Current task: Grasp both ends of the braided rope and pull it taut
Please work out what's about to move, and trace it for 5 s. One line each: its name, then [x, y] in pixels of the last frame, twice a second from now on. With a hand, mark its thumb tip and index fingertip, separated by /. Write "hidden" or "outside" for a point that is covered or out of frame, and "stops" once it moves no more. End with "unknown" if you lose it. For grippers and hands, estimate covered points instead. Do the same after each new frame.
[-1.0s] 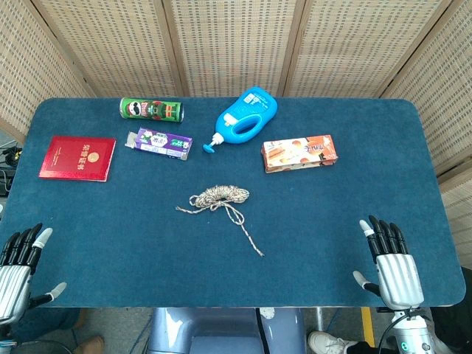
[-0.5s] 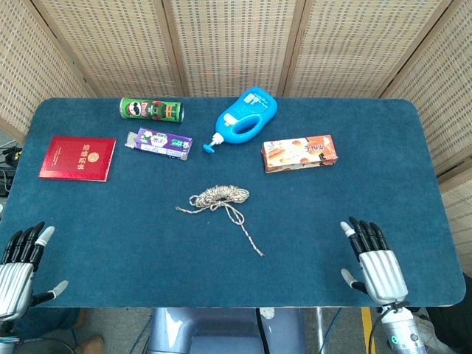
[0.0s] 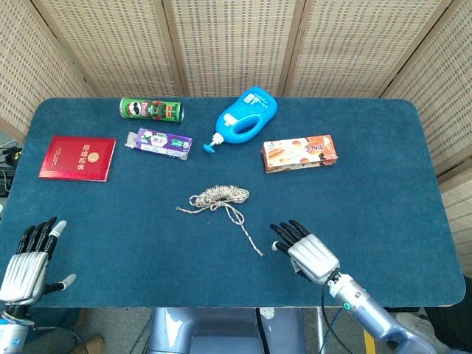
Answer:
left hand: [74, 276]/[65, 221] [80, 275]/[72, 222] [80, 277]/[73, 223] [83, 277]/[77, 224] [83, 278]/[77, 224] [82, 277]/[75, 224] [81, 277]/[74, 224] [81, 277]/[74, 224] [81, 277]/[74, 224] [83, 276]/[77, 222] [119, 240]/[121, 192]
right hand: [292, 263]/[274, 249] [271, 261]/[260, 253] [262, 260]/[254, 257] [272, 251]/[264, 246] [275, 246]/[263, 232] [271, 246]/[265, 232] [265, 244]/[263, 235] [263, 249]/[260, 239] [264, 245]/[263, 240] [263, 243]/[263, 239] [263, 241]/[263, 238]

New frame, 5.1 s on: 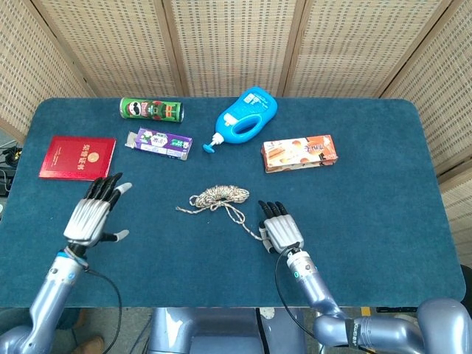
left hand: [128, 232]/[131, 184] [170, 214]/[172, 196] [176, 211]/[178, 201] [182, 214]/[184, 204] [186, 212]/[187, 207] [186, 211]/[186, 209] [185, 209]/[185, 208] [167, 202]/[169, 200] [136, 194]/[137, 192] [116, 191]/[117, 188] [114, 199]/[116, 174]
right hand: [263, 241]/[263, 238] [265, 241]/[265, 238] [265, 241]/[265, 238] [263, 242]/[263, 239] [264, 241]/[264, 238] [265, 241]/[265, 238] [264, 240]/[264, 237] [272, 233]/[272, 229] [300, 217]/[300, 213] [325, 207]/[326, 204] [328, 209]/[328, 181]

